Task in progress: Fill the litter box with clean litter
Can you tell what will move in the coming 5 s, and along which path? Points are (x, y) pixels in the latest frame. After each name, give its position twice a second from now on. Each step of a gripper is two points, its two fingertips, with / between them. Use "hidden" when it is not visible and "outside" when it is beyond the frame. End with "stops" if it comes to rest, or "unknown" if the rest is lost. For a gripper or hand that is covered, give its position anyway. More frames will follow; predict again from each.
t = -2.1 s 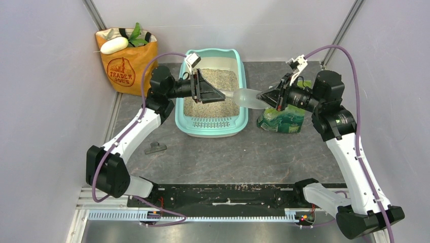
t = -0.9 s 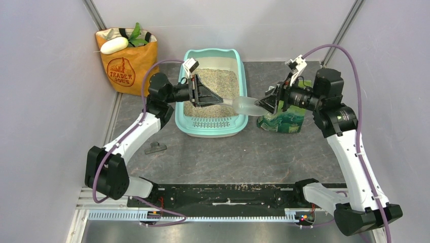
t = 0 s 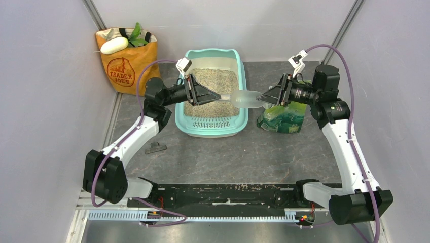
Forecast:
clear plastic scoop: (243, 99) (243, 101) (243, 104) (244, 105) (245, 110) (245, 111) (246, 110) (245, 107) (244, 99) (248, 98) (256, 95)
robot's left gripper: (220, 96)/(220, 95) (221, 100)/(221, 99) (222, 106)/(222, 105) (222, 112)/(222, 110) (222, 114)/(222, 113) (222, 113)/(222, 111) (223, 111)/(223, 111) (223, 112)/(224, 111) (226, 98)/(228, 98) (233, 95)/(237, 95) (243, 91)/(246, 90)
robot's right gripper: (257, 97)/(261, 96) (257, 98)/(257, 98) (257, 102)/(257, 102) (259, 104)/(259, 104) (259, 107)/(259, 107) (259, 108)/(259, 108) (259, 107)/(259, 107) (269, 94)/(276, 92) (304, 94)/(317, 85) (301, 103)/(310, 93) (300, 98)/(304, 94)

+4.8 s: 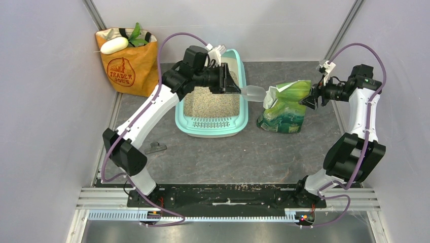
clear plastic scoop: (252, 93) (262, 97) (263, 97) (264, 97) (265, 99) (262, 105) hidden hidden hidden (260, 97) (255, 94)
green litter bag: (284, 109) (284, 108) (284, 110) (283, 111) (283, 113) (279, 115) (276, 117) (282, 119) (285, 118) (281, 111) (277, 106)
robot's left gripper: (237, 91)/(240, 91) (248, 94)/(252, 94) (250, 96)/(253, 96) (253, 95)/(257, 95) (254, 95)/(258, 96) (254, 106)/(258, 107) (253, 113)/(258, 112) (266, 117)/(270, 117) (273, 118)/(275, 116) (260, 103)/(261, 101) (245, 95)/(246, 92)
robot's right gripper: (300, 102)/(307, 93) (300, 98)/(300, 97) (294, 103)/(298, 94) (290, 101)/(290, 101) (291, 101)/(291, 101) (287, 101)/(287, 101) (281, 103)/(281, 103) (283, 105)/(283, 105) (286, 106)/(286, 106) (289, 100)/(289, 100) (283, 93)/(283, 93)

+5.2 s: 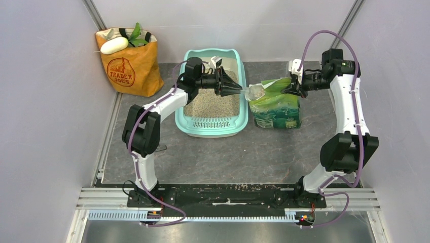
clear plastic scoop: (252, 92) (248, 90) (242, 86) (216, 77) (202, 87) (210, 94) (233, 78) (246, 94) (253, 99) (258, 102) hidden
green litter bag: (275, 105) (275, 104) (275, 104) (274, 100) (276, 100) (276, 100) (274, 100) (276, 107) (277, 110) (277, 112) (277, 114)
robot's left gripper: (240, 91)/(241, 88) (231, 89)/(231, 86) (219, 85)/(219, 82) (195, 81)/(195, 78) (186, 89)/(189, 87) (191, 90)/(195, 91) (221, 77)/(224, 78) (231, 90)/(234, 90) (245, 95)/(249, 96) (251, 105)/(255, 105) (250, 105)/(254, 105)
robot's right gripper: (281, 91)/(281, 91) (279, 90)/(279, 90) (278, 90)/(278, 90) (279, 84)/(279, 84) (279, 85)/(279, 85) (278, 85)/(278, 85) (275, 84)/(275, 84) (277, 94)/(277, 94) (279, 97)/(279, 97) (278, 100)/(278, 100) (276, 100)/(276, 100)

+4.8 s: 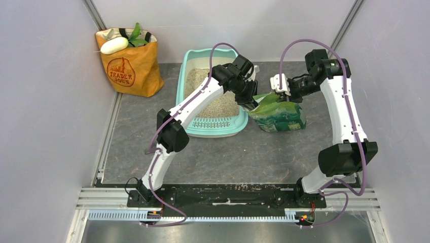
clear plastic scoop: hidden hidden hidden hidden hidden (253, 95) (249, 95) (242, 92) (241, 89) (227, 87) (211, 86)
green litter bag: (277, 113) (276, 114) (279, 116) (283, 117) (280, 113) (276, 109) (275, 107) (268, 105) stops
robot's left gripper: (253, 108)/(257, 108) (252, 108)/(256, 108) (262, 112)/(265, 112) (271, 114)/(272, 113) (263, 101)/(265, 98) (245, 95)/(246, 92) (233, 92)/(234, 90) (227, 90)/(227, 88) (227, 86)/(227, 83) (210, 83)/(211, 80) (187, 82)/(188, 79)
robot's right gripper: (276, 100)/(276, 100) (276, 101)/(276, 101) (278, 101)/(278, 101) (280, 100)/(280, 100) (281, 96)/(281, 96) (280, 93)/(280, 93) (279, 92)/(279, 92) (276, 90)/(276, 90) stops

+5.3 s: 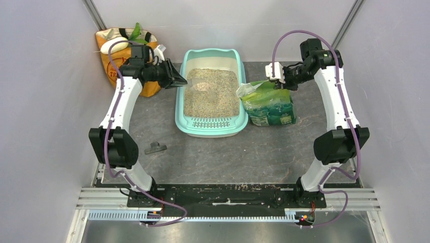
clear plastic scoop: (200, 85) (208, 86) (232, 86) (248, 92) (259, 101) hidden hidden hidden hidden hidden hidden
green litter bag: (267, 104) (267, 105) (268, 106) (277, 109) (283, 113) (285, 115) (285, 115) (285, 115) (284, 116) (285, 116) (283, 111)
robot's left gripper: (184, 84)/(187, 82) (192, 91)/(196, 92) (217, 80)/(220, 81) (235, 89)/(238, 90) (253, 104)/(257, 105) (258, 106)/(262, 107) (261, 109)/(265, 110) (263, 115)/(267, 116) (265, 118)/(268, 118) (267, 113)/(269, 112) (260, 104)/(261, 102)
robot's right gripper: (274, 87)/(274, 87) (275, 87)/(275, 87) (275, 90)/(275, 90) (283, 93)/(283, 93) (287, 102)/(287, 102) (286, 101)/(286, 101) (284, 101)/(284, 101) (282, 101)/(282, 101) (281, 101)/(281, 101) (284, 100)/(284, 100) (290, 96)/(290, 96)

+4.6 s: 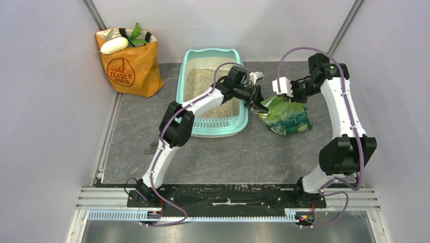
green litter bag: (286, 116) (283, 111) (281, 107) (278, 107) (280, 110) (282, 112) (280, 114) (281, 116) (283, 118) (285, 119) (290, 116)
robot's left gripper: (268, 113)/(269, 112) (259, 104)/(261, 102) (245, 98)/(247, 96) (238, 97)/(239, 95) (237, 95)/(238, 92) (248, 104)/(251, 102) (252, 102)/(255, 100) (252, 106)/(255, 104) (260, 115)/(263, 114) (268, 116)/(271, 114) (274, 111)/(276, 109)
robot's right gripper: (285, 100)/(285, 100) (290, 96)/(290, 96) (288, 92)/(288, 92) (287, 92)/(287, 92) (287, 92)/(287, 92) (288, 98)/(288, 98) (288, 98)/(288, 98) (286, 101)/(286, 101) (277, 102)/(277, 102) (269, 102)/(269, 102) (276, 100)/(276, 100)

